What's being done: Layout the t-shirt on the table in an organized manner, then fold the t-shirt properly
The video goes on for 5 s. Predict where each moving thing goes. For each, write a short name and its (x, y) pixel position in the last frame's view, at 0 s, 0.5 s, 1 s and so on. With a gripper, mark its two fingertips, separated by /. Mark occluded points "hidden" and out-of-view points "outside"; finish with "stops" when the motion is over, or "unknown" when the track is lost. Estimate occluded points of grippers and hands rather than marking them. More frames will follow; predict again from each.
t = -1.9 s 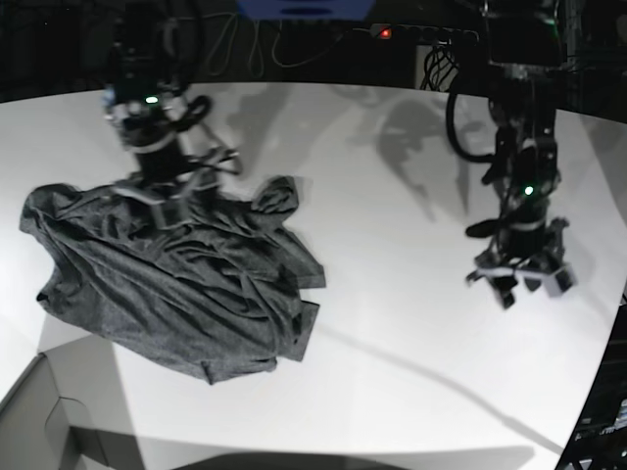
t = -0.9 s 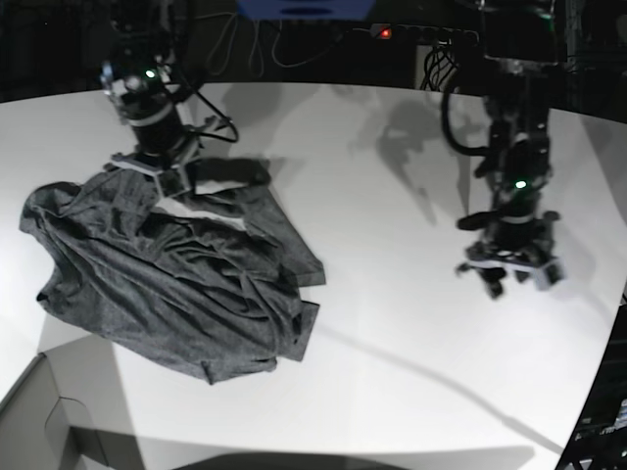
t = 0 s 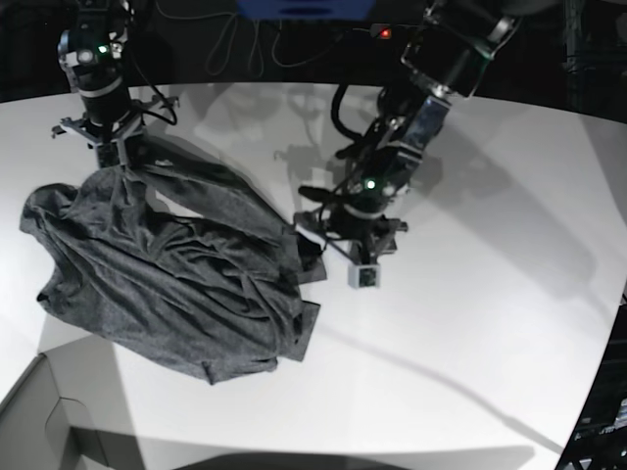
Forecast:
grey t-shirt: (170, 275) (170, 275) (172, 275) (174, 272) (163, 270) stops
robot's left gripper: (345, 264)/(306, 265) (324, 267)/(305, 267) (348, 252)/(347, 252) (454, 231)/(454, 231) (476, 229)/(476, 229) (467, 250)/(446, 256) (372, 300)/(344, 309) (302, 310)/(273, 310) (253, 354)/(252, 354) (293, 319)/(277, 321) (310, 323)/(273, 326)
robot's right gripper: (133, 161)/(128, 162) (130, 158)/(125, 159) (116, 164)/(111, 165) (138, 156)/(134, 156) (181, 139)/(177, 140) (200, 126)/(171, 131) (157, 141)/(126, 144) (158, 142)/(127, 145) (154, 142)/(123, 145) (147, 140)/(116, 143) (149, 140)/(118, 143)

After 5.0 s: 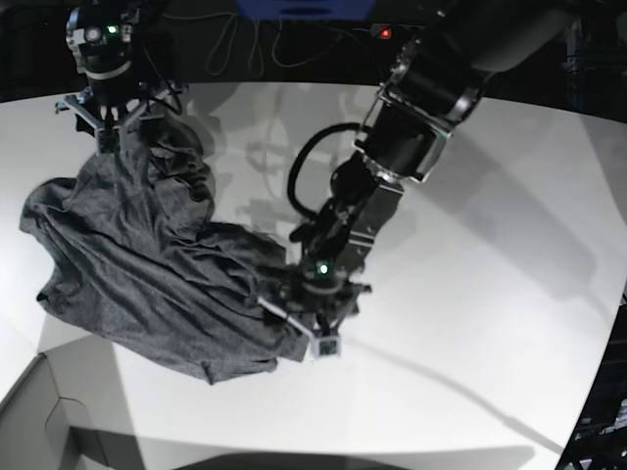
grey t-shirt: (161, 266) (160, 266) (160, 265) (185, 275) (216, 287) (248, 299) (308, 280) (337, 267) (343, 265) stops
robot's left gripper: (310, 323)/(273, 326) (291, 320)/(254, 317) (275, 319)/(274, 319) (183, 353)/(182, 353) (188, 439)/(187, 438) outside (526, 322)/(526, 322) (558, 247)/(525, 272) (578, 227)/(547, 253) (602, 208)/(573, 235) (606, 231)/(577, 260)
robot's right gripper: (149, 140)/(118, 143) (149, 134)/(119, 138) (149, 132)/(119, 135) (141, 127)/(111, 129) (129, 128)/(99, 130) (127, 134)/(97, 136) (132, 167)/(101, 169) (180, 229)/(142, 239) (211, 275)/(177, 284) (204, 285)/(173, 288) (197, 290)/(193, 290)

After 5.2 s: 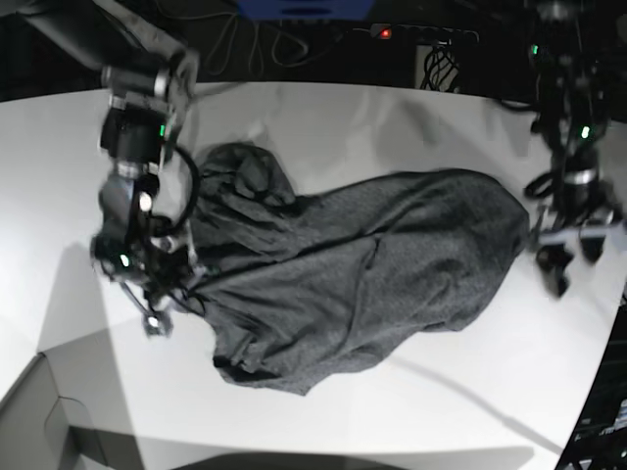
grey t-shirt: (344, 264) (342, 262) (338, 260) (339, 258) (341, 258) (333, 257) (300, 269) (299, 259) (309, 265) (309, 265) (315, 268)
robot's left gripper: (585, 265)/(553, 292) (409, 337)/(369, 354) (314, 347)/(273, 359) (297, 325)/(254, 332) (300, 306)/(279, 310) (254, 326)/(253, 326) (290, 462)/(290, 462) outside (262, 351)/(228, 365) (306, 317)/(271, 326) (295, 343)/(294, 343)
robot's right gripper: (188, 287)/(186, 287) (185, 263)/(182, 264) (194, 206)/(191, 207) (224, 181)/(222, 182) (234, 173)/(231, 174) (227, 175)/(224, 177) (176, 214)/(173, 215) (167, 280)/(165, 281) (218, 219)/(215, 220) (228, 183)/(226, 184) (221, 201)/(218, 202)

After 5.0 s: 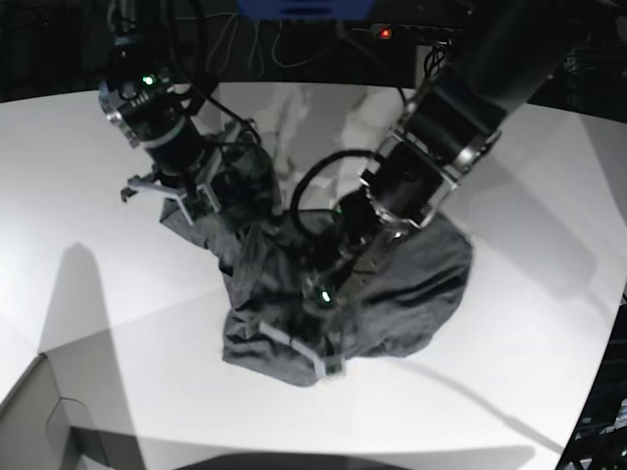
grey t-shirt: (315, 268) (341, 308) (367, 348) (388, 372) (348, 336) (283, 313) (268, 302) (256, 292) (244, 282) (239, 278) (239, 278)
robot's left gripper: (295, 343)/(294, 343) outside outside outside (360, 457)/(358, 458) (331, 407)/(300, 425) (454, 340)/(431, 366) (440, 339)/(414, 361) (449, 346)/(423, 370) (480, 346)/(455, 370) (552, 308)/(526, 329)
robot's right gripper: (221, 201)/(218, 202) (197, 314)/(194, 315) (209, 412)/(206, 413) (228, 400)/(225, 402) (188, 316)/(185, 318) (110, 295)/(107, 296) (97, 255)/(94, 256) (81, 233)/(78, 234) (63, 189)/(46, 190) (92, 227)/(59, 230) (292, 264)/(264, 281)

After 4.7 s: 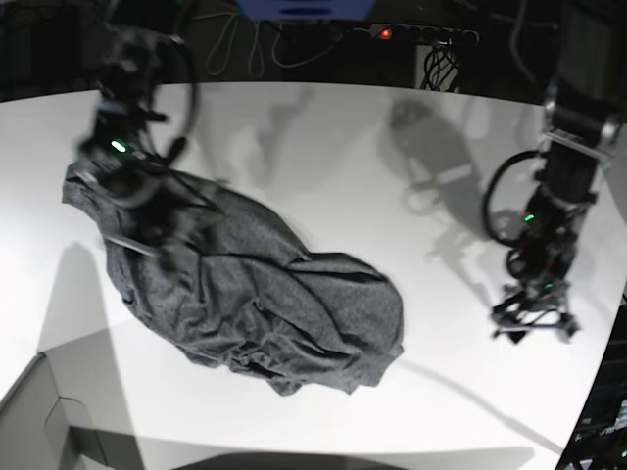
grey t-shirt: (239, 278) (239, 278) (239, 279) (239, 279) (246, 267) (246, 259) (241, 258) (253, 266) (304, 285) (372, 306) (370, 301)
robot's left gripper: (530, 317)/(506, 340) (544, 304)/(518, 324) (542, 302)/(515, 322) (541, 293)/(514, 313) (506, 301)/(479, 321) (438, 304)/(411, 325) (408, 301)/(388, 311) (447, 355)/(446, 356) (538, 400)/(537, 401) (572, 444)/(571, 446) (565, 403)/(564, 404)
robot's right gripper: (209, 246)/(177, 260) (330, 251)/(304, 270) (358, 260)/(333, 279) (337, 266)/(312, 280) (349, 184)/(348, 185) (330, 155)/(328, 156) (315, 157)/(313, 158) (283, 173)/(282, 174) (322, 187)/(321, 188) (283, 283)/(282, 284) (302, 244)/(301, 245)

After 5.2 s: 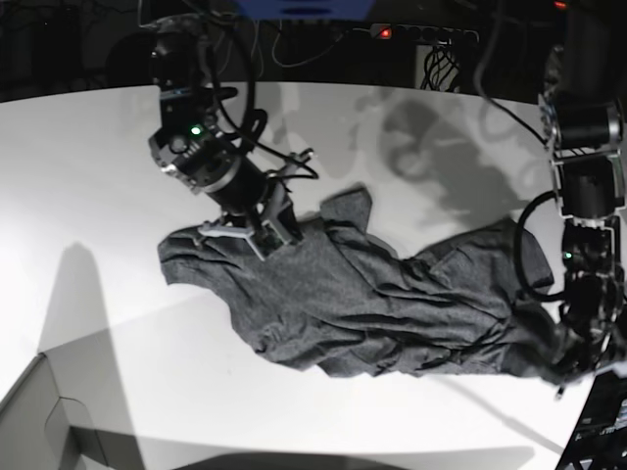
grey t-shirt: (369, 300) (370, 298) (370, 298) (370, 297) (376, 293) (406, 275) (429, 261) (434, 258) (436, 253) (437, 252) (427, 241)
robot's left gripper: (572, 379)/(572, 380) (583, 330)/(573, 361) (541, 216)/(528, 243) (508, 240)/(493, 265) (546, 260)/(546, 262) (609, 247)/(609, 248) (601, 188)/(600, 189) (603, 179)/(603, 181) (597, 167)/(597, 169) (597, 163)/(597, 164) outside
robot's right gripper: (297, 234)/(296, 235) (284, 204)/(283, 205) (264, 226)/(262, 227) (261, 215)/(260, 216) (228, 230)/(226, 231) (237, 235)/(236, 236) (237, 255)/(235, 256) (260, 290)/(241, 302) (310, 319)/(282, 334) (321, 300)/(297, 311) (210, 334)/(208, 334)

